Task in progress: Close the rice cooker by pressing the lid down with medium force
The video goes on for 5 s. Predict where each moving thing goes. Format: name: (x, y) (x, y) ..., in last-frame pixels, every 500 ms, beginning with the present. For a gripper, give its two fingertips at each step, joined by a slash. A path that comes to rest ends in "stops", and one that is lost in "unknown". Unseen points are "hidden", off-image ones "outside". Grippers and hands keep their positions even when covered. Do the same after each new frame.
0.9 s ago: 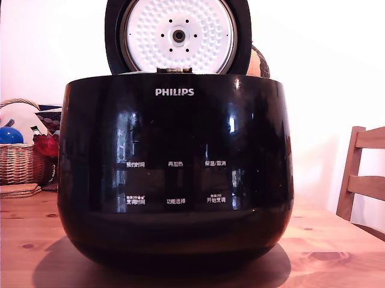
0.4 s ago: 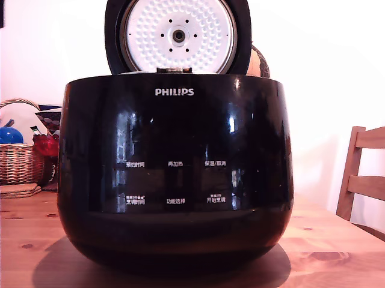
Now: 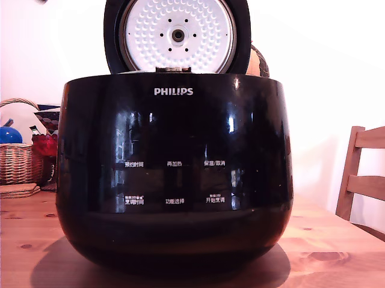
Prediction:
black rice cooker lid: (178, 32) (178, 32) (178, 32) (178, 29) (176, 28) (175, 33) (175, 39) (175, 45) (175, 49) stops
black robot gripper: outside outside outside outside (146, 22)/(153, 20) (152, 18)/(159, 15) (155, 25)/(162, 22) (157, 35)/(164, 32) (153, 41)/(160, 39) (135, 41)/(143, 38) (128, 38)/(135, 36)

